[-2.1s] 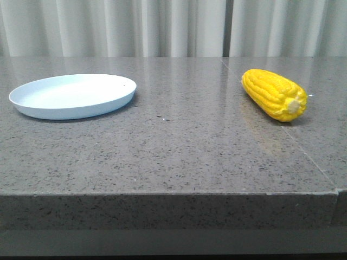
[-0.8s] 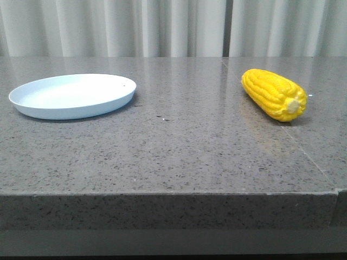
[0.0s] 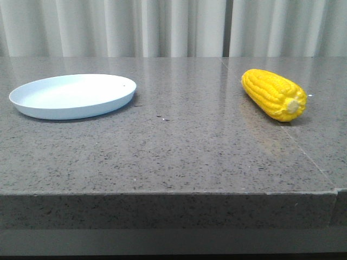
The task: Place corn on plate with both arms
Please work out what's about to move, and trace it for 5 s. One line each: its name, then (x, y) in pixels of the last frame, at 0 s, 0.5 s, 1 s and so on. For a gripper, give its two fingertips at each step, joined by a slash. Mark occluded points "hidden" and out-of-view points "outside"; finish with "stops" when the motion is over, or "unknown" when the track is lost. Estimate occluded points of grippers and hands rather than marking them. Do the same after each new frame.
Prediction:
light blue plate: (73, 96) (73, 96) (73, 96) (73, 96) (73, 96) (74, 96) (78, 97) (131, 73) (146, 104) (146, 107) (146, 108)
robot's left gripper: outside outside outside outside outside/(23, 49) (9, 87)/(36, 89) (28, 83)/(30, 83) (78, 47)/(79, 47) (98, 81)/(100, 81) (44, 40)/(66, 42) outside

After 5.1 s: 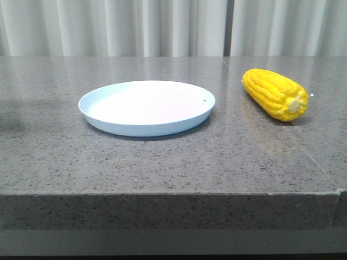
yellow corn cob: (275, 95) (275, 95) (275, 95) (275, 95) (276, 95) (252, 66) (222, 32) (177, 73) (152, 96) stops
robot's right gripper: outside outside outside (339, 18)/outside (247, 92)/(289, 99) (252, 105)/(278, 109) (202, 46)/(229, 51) (139, 108)/(167, 110) (131, 109)/(171, 114) (149, 30)/(184, 37) (190, 15)/(190, 15)

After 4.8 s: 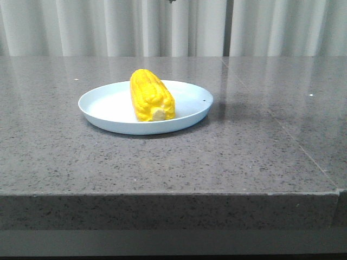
robot's right gripper: (174, 13)/(174, 13) (233, 22)/(233, 22) outside outside outside outside outside outside outside outside outside

